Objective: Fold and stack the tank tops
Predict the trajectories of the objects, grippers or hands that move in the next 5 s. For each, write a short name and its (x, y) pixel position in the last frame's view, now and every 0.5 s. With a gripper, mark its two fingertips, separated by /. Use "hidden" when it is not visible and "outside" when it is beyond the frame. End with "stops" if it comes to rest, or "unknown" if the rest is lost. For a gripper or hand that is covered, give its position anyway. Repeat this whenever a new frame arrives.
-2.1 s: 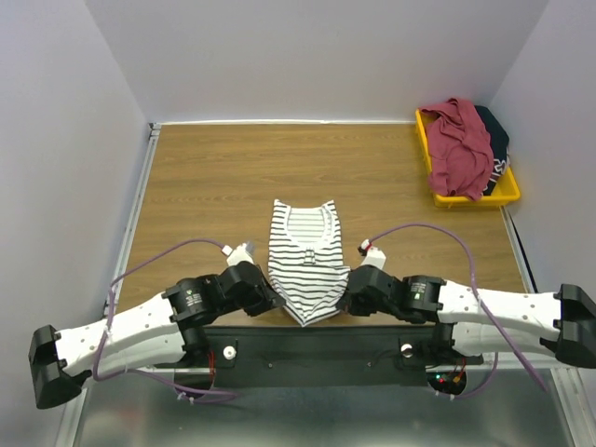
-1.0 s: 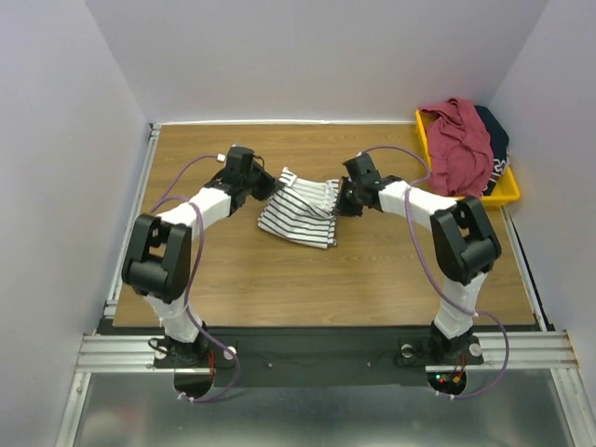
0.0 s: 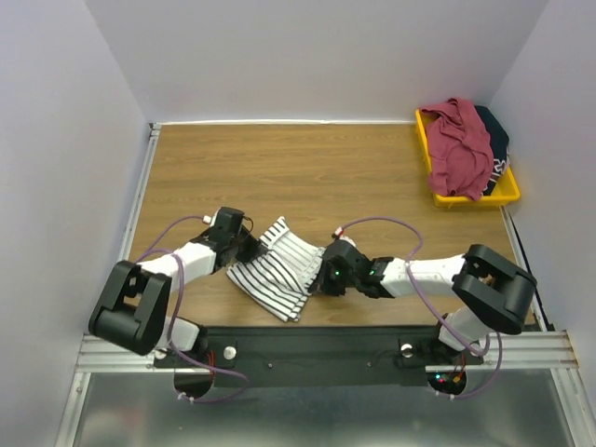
black-and-white striped tank top: (277, 270) (277, 255) (280, 250) (286, 246) (292, 244) (300, 242) (310, 238) (311, 236) (315, 236) (320, 235) (331, 235)
robot's left gripper: (265, 249)/(265, 249) (264, 220)/(264, 220) (265, 211)/(265, 211) (270, 205)/(270, 205) (280, 200)/(280, 200) (293, 197)/(293, 197) (305, 195)/(305, 195) (309, 179)/(319, 171) (284, 215)/(291, 208) (285, 239)/(292, 232) (286, 248)/(294, 241)
robot's right gripper: (310, 289)/(310, 289) (305, 271)/(305, 271) (301, 259)/(301, 259) (307, 258)/(307, 258) (318, 255)/(318, 255) (332, 251)/(332, 251) (348, 247)/(351, 249) (341, 227)/(361, 232) (326, 223)/(343, 221) (332, 222)/(333, 222) (341, 225)/(356, 226)

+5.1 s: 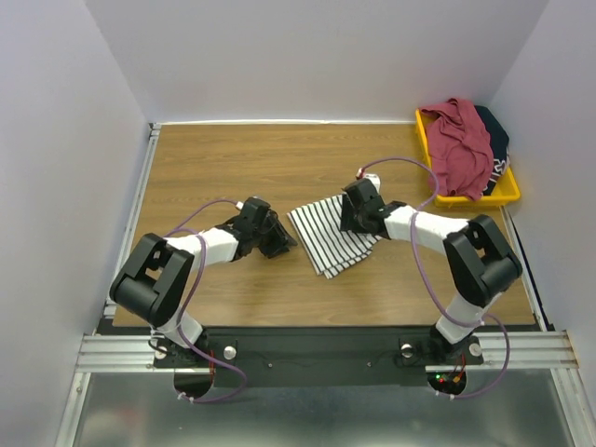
black-and-white striped tank top: (333, 235) (333, 235) (335, 233) (311, 215) (281, 193) (252, 172) (224, 163) (192, 152) stops
robot's left gripper: (288, 249)/(297, 242) (292, 248)/(301, 242) (298, 246)/(308, 239) (310, 240)/(320, 232) (304, 222)/(304, 221) (245, 190)/(245, 189) (216, 189)/(217, 188) (186, 168)/(186, 167) (182, 172)/(185, 160) (167, 188)/(173, 172) (167, 184)/(173, 168)
robot's right gripper: (344, 224)/(362, 225) (349, 222)/(355, 223) (363, 244)/(369, 246) (356, 232)/(361, 233) (333, 212)/(352, 215) (333, 198)/(354, 202) (336, 205)/(357, 209) stops

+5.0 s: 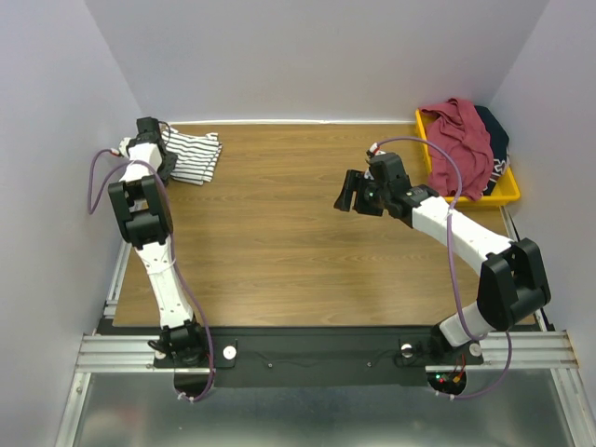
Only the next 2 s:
robot's left gripper: (167, 184)/(173, 168) (182, 175)/(186, 159) (183, 183)/(187, 165) (201, 193)/(212, 175) (272, 186)/(292, 179)
robot's right gripper: (333, 206)/(353, 209) (333, 205)/(354, 208) (332, 205)/(354, 208) (332, 202)/(356, 206) (341, 197)/(367, 202)

